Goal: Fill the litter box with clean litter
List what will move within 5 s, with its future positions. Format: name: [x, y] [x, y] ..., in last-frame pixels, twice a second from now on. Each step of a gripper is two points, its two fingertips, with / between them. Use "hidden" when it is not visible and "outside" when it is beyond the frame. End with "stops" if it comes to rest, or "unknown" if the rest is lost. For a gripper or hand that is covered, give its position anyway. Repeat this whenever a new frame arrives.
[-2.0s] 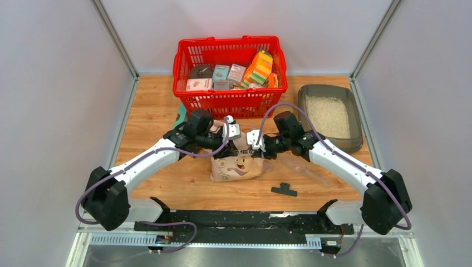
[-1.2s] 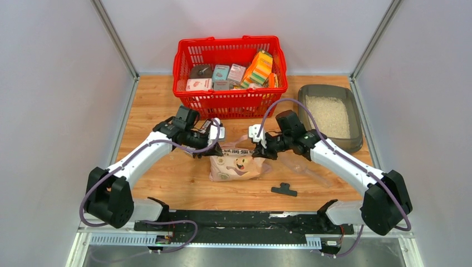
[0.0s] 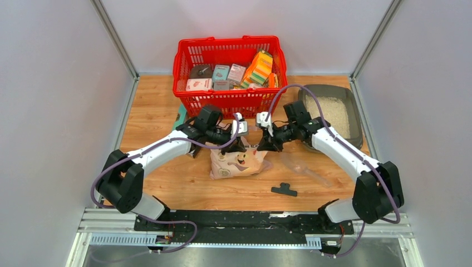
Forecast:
black bag clip: [284, 190] [284, 190] [284, 190] [284, 190] [284, 190] [283, 191] [275, 175] [265, 156] [258, 150] [255, 146] [255, 146]
robot's right gripper: [258, 149]/[258, 149] [280, 157]/[281, 152] [279, 159]/[280, 147] [293, 190]/[292, 181] [291, 189]/[290, 183] [287, 189]/[287, 188] [282, 169]/[282, 169] [271, 157]/[271, 157] [264, 150]/[264, 150] [260, 148]/[260, 148] [260, 147]/[260, 147]

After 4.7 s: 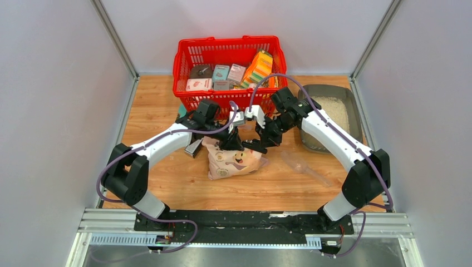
black bag clip: [255, 146] [255, 146] [256, 146] [257, 147] [257, 147] [257, 147] [257, 148] [273, 142] [276, 144] [278, 147] [277, 148]
robot's left gripper: [244, 148]/[245, 150] [245, 148]/[245, 151] [246, 149]/[246, 149] [247, 149]/[247, 149] [247, 149]/[247, 150] [247, 149]/[247, 150] [247, 149]/[247, 150] [247, 148]/[247, 152] [257, 144]/[257, 148] [263, 147]/[263, 147] [264, 144]/[264, 148]
robot's right gripper: [260, 147]/[260, 147] [260, 147]/[260, 147] [261, 149]/[262, 142] [263, 151]/[262, 139] [258, 151]/[257, 140] [257, 149]/[256, 142] [257, 147]/[257, 143] [274, 141]/[273, 137] [278, 139]/[278, 135] [279, 143]/[279, 139] [276, 149]/[276, 145]

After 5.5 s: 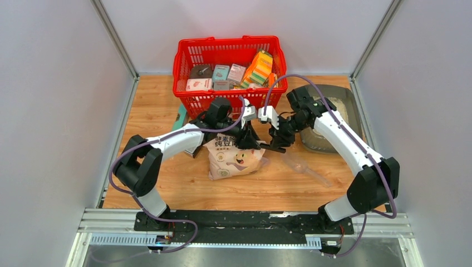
robot's right gripper: [273, 146]/[273, 142] [269, 145]/[269, 141] [271, 147]/[272, 138] [272, 149]/[272, 141] [271, 146]/[272, 143] [274, 146]/[274, 143] [272, 146]/[273, 140] [271, 147]/[271, 140] [271, 145]/[271, 144] [278, 137]/[278, 136] [278, 139]/[278, 138]

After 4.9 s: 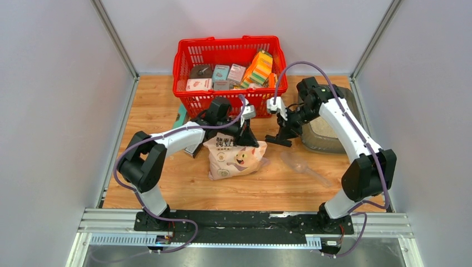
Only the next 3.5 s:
black bag clip: [279, 140] [275, 140] [272, 142] [269, 144] [263, 144] [258, 148] stops
robot's left gripper: [259, 146]/[259, 146] [259, 146]/[259, 146] [255, 141]/[256, 145] [240, 149]/[240, 151] [240, 150]/[240, 150] [234, 145]/[234, 149] [227, 142]/[228, 145] [222, 140]/[224, 144]
robot's right gripper: [279, 139]/[279, 138] [275, 138]/[275, 137] [272, 141]/[272, 140] [268, 143]/[268, 143] [262, 144]/[261, 143] [256, 148]/[256, 148] [255, 150]/[255, 150] [252, 150]/[252, 148]

